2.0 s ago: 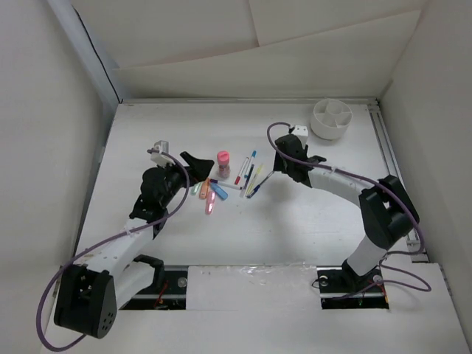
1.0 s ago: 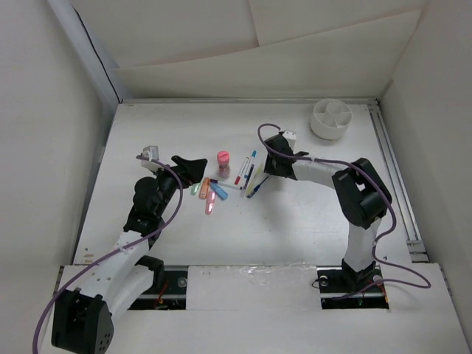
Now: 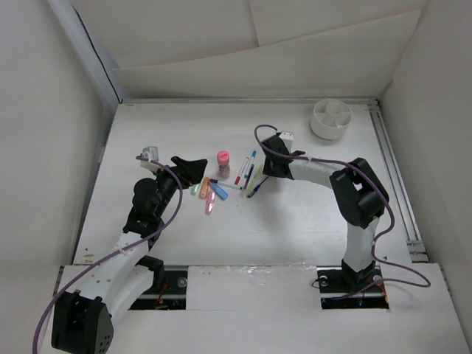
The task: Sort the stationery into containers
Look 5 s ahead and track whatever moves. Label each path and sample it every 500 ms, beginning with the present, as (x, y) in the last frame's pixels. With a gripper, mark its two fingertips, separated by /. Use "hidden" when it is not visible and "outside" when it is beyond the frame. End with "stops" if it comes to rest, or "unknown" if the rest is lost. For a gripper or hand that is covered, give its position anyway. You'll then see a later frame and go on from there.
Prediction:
blue ballpoint pen: (260, 185) (265, 185) (276, 176) (311, 119) (327, 100) hidden hidden hidden hidden (325, 103) (325, 103)
robot's right gripper: (269, 171)/(276, 172) (272, 172)/(273, 172) (276, 158)/(277, 158) (340, 77)/(340, 78) (355, 71)/(356, 72) (350, 69)/(351, 69) (339, 76)/(341, 76) (332, 71)/(346, 76) (275, 133)/(276, 133) (264, 159)/(275, 159) (259, 170)/(268, 170)

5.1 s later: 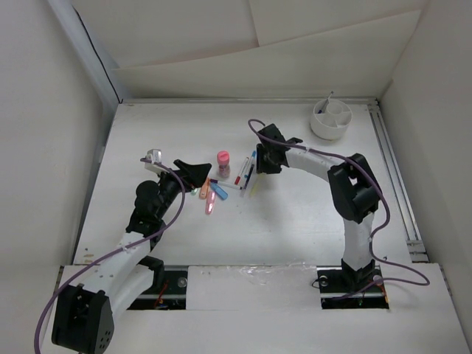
thin yellow highlighter: (257, 181) (257, 181) (258, 180) (270, 172) (288, 136) hidden hidden hidden hidden hidden (327, 103)
robot's right gripper: (259, 172)/(267, 172) (260, 169)/(266, 170) (262, 167)/(265, 167) (267, 162)/(267, 162) (296, 112)/(296, 112) (326, 75)/(326, 75) (337, 67)/(337, 67) (333, 75)/(333, 75) (326, 90)/(342, 95) (295, 91)/(295, 91) (256, 152)/(259, 152)

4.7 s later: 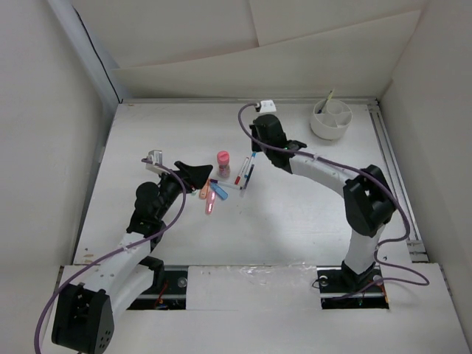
dark purple pen: (247, 181) (247, 181) (247, 181) (246, 180) (245, 179) (245, 179) (245, 179) (245, 179) (246, 179) (255, 177) (265, 170)
robot's right gripper: (256, 137)/(256, 137) (252, 162)/(258, 161) (253, 167)/(257, 167) (251, 169)/(256, 169) (249, 167)/(253, 167) (250, 167)/(252, 167) (248, 164)/(252, 164) (247, 166)/(250, 165) (248, 166)/(253, 165) (252, 163)/(256, 163) (260, 163)/(260, 163)

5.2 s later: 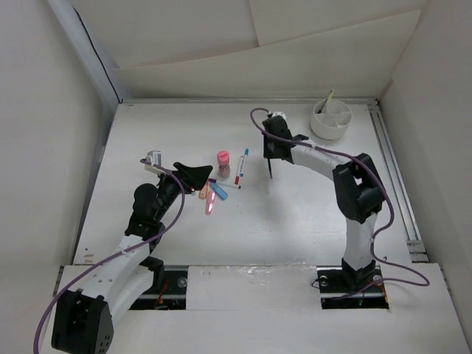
dark purple pen: (270, 167) (291, 128) hidden hidden hidden hidden (328, 103) stops
small bottle with pink cap: (223, 164) (223, 164) (223, 164) (223, 164) (223, 164) (223, 164) (223, 164) (223, 164) (223, 164) (230, 149) (238, 132)
robot's left gripper: (195, 168)/(211, 166) (194, 168)/(210, 165) (196, 168)/(211, 164) (197, 166)/(212, 162) (197, 165)/(212, 162) (196, 166)/(211, 162) (185, 166)/(202, 161) stops
robot's right gripper: (269, 153)/(269, 153) (305, 89)/(305, 89) (346, 66)/(346, 66) (338, 73)/(338, 73) (333, 82)/(339, 83) (325, 71)/(341, 75) (243, 136)/(255, 132) (221, 165)/(240, 152) (217, 164)/(231, 154) (218, 161)/(227, 155) (260, 109)/(271, 107)

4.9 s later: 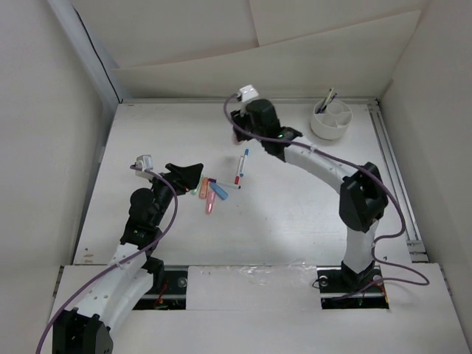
small bottle with pink cap: (238, 132) hidden hidden (336, 105) (333, 112) stops
robot's right gripper: (236, 127)/(247, 122) (349, 81)/(361, 85) (345, 89)/(356, 92) (338, 94)/(349, 97) (328, 99)/(347, 104) (320, 91)/(328, 92) (252, 153)/(256, 152) (241, 150)/(251, 148) (244, 151)/(250, 150) stops

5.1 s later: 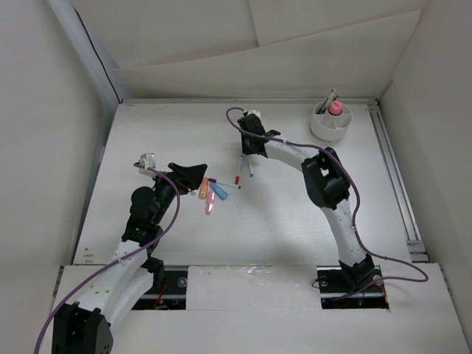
blue ballpoint pen: (325, 103) (325, 103) (325, 103) (325, 103) (325, 103) (325, 103) (324, 103) hidden hidden (347, 117) (347, 117)
thin yellow highlighter: (327, 102) (327, 102) (327, 102) (327, 102) (327, 102) (327, 102) (327, 103) hidden hidden (346, 117) (346, 117)
dark purple pen: (329, 105) (329, 105) (329, 105) (329, 105) (329, 105) (329, 105) (328, 105) hidden hidden (347, 116) (347, 117)
white marker with blue cap: (249, 163) (268, 153) (340, 104) hidden hidden hidden hidden hidden hidden (343, 126) (343, 127)
robot's right gripper: (248, 149)/(249, 149) (268, 137)/(269, 137) (353, 82)/(354, 83) (372, 74)/(374, 75) (370, 78)/(371, 78) (368, 78)/(369, 79) (360, 86)/(361, 86) (353, 90)/(363, 95) (344, 68)/(352, 71) (267, 128)/(267, 128) (248, 175)/(256, 173)

